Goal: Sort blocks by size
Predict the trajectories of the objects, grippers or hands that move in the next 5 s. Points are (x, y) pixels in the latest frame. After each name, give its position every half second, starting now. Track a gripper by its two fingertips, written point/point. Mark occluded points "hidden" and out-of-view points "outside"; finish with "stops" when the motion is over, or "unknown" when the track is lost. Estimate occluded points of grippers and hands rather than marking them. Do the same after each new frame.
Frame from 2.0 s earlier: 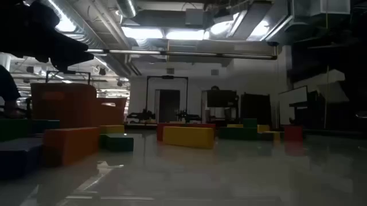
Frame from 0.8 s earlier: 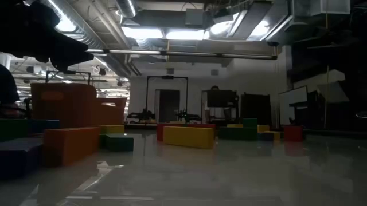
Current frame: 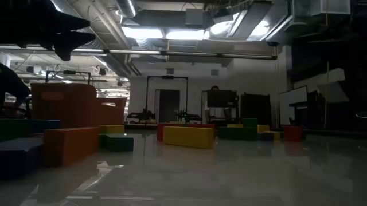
blue block: (44, 128) (44, 128) (44, 128) (44, 128) (44, 128) (45, 123) (47, 116) hidden hidden hidden hidden
robot's left gripper: (95, 36)/(89, 25) (98, 16)/outside (79, 60)/(67, 43) (44, 106)/(26, 93) (55, 126)/(37, 122) (51, 143)/(35, 142) (53, 82)/(43, 71) outside outside outside (115, 95)/(129, 83)
robot's right gripper: (305, 41)/(294, 36) (292, 35)/(288, 32) (288, 35)/(288, 33) (288, 36)/(288, 34) (288, 38)/(287, 35) stops

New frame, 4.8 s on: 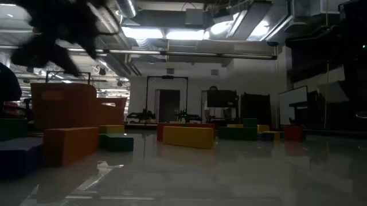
small yellow block: (112, 130) (112, 130) (112, 130) (112, 126) (116, 110) (126, 71) hidden hidden hidden hidden hidden
robot's left gripper: (85, 78)/(100, 64) (117, 122)/(131, 112) (114, 133)/(129, 125) (115, 139)/(122, 136) (134, 115)/(137, 113) (133, 69)/(135, 67) (103, 73)/(107, 72) (103, 73)/(109, 73) (109, 72)/(114, 71) (113, 69)/(118, 67) (113, 60)/(114, 54)
robot's right gripper: (288, 40)/(287, 37) (288, 40)/(287, 37) (288, 40)/(287, 37) (288, 40)/(287, 37) (288, 34)/(288, 32) (276, 26)/(275, 23) (218, 38)/(215, 29) (179, 85)/(173, 78) (182, 117)/(178, 112) (182, 130)/(179, 126) (148, 89)/(148, 88)

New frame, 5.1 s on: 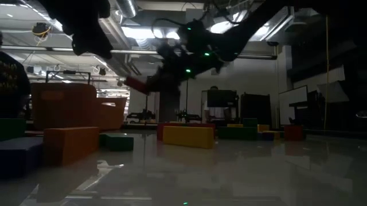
robot's left gripper: (111, 57)/(111, 51) (95, 47)/(93, 37) (91, 44)/(88, 34) (91, 61)/(88, 53) (81, 98)/(80, 92) (76, 116)/(76, 111) (79, 128)/(79, 126) (85, 133)/(86, 131) (86, 133)/(87, 132) (84, 134)/(85, 133) (71, 136)/(71, 137)
robot's right gripper: (139, 83)/(140, 81) (111, 60)/(112, 58) (107, 71)/(111, 66) (159, 61)/(157, 57) (198, 51)/(191, 50) (215, 55)/(207, 55) (231, 55)/(221, 57) (230, 54)/(221, 56) stops

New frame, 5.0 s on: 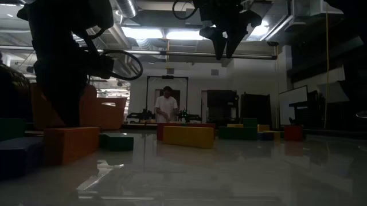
dark purple block: hidden hidden hidden (95, 129) (96, 123) (102, 93) (107, 70) hidden hidden hidden hidden
long green block: (238, 133) (238, 133) (238, 133) (238, 133) (238, 133) (238, 133) (238, 133) (238, 133) (237, 133) (214, 108) (170, 72)
large red block: (186, 132) (186, 132) (186, 132) (186, 132) (186, 132) (186, 132) (186, 132) (186, 132) (186, 132) (182, 132) (175, 132)
robot's left gripper: (71, 136)/(71, 137) (77, 135)/(77, 136) (88, 130)/(88, 131) (90, 130)/(91, 131) (90, 138)/(90, 139) (132, 89)/(132, 88) (104, 76)/(107, 77) (97, 83)/(102, 85) (100, 85)/(106, 86) (111, 73)/(115, 71) (97, 55)/(99, 49)
robot's right gripper: (228, 54)/(219, 55) (241, 44)/(231, 46) (261, 59)/(251, 58) (243, 78)/(234, 76) (238, 76)/(230, 73) (235, 79)/(226, 76) (237, 101)/(229, 97) (239, 110)/(233, 105) (243, 136)/(239, 129) (217, 110)/(216, 108) (161, 60)/(162, 57)

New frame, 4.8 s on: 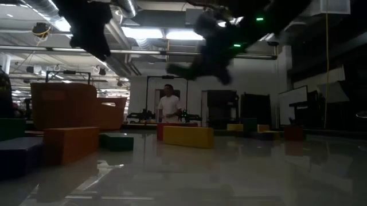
long green block: (182, 72) (153, 74) (125, 76) (106, 77) hidden hidden hidden hidden hidden hidden hidden
robot's left gripper: (105, 60)/(109, 56) (86, 54)/(86, 46) (76, 50)/(74, 40) (73, 49)/(71, 38) (74, 49)/(68, 36) (32, 78)/(10, 66) (15, 112)/outside (21, 114)/outside (19, 130)/outside (11, 128)/outside outside
robot's right gripper: (183, 70)/(183, 68) (133, 65)/(134, 63) (111, 67)/(113, 65) (109, 74)/(114, 69) (143, 70)/(143, 65) (184, 47)/(180, 46) (201, 42)/(192, 42) (203, 33)/(192, 33) (207, 26)/(195, 25) (214, 37)/(201, 35) (183, 85)/(175, 79)

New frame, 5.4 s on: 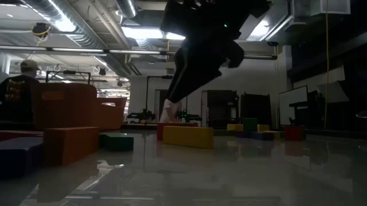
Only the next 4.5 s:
large red block: (175, 132) (175, 132) (175, 132) (175, 132) (164, 125) (126, 84) (113, 58) (106, 36) hidden hidden
robot's left gripper: outside outside outside outside outside outside outside (57, 40)/(46, 31) outside outside
robot's right gripper: (169, 93)/(166, 91) (166, 102)/(170, 100) (165, 107)/(173, 103) (163, 128)/(173, 122) (160, 131)/(167, 126) (123, 88)/(130, 86) (104, 34)/(108, 34) (99, 29)/(101, 28) (93, 12)/(95, 5) outside

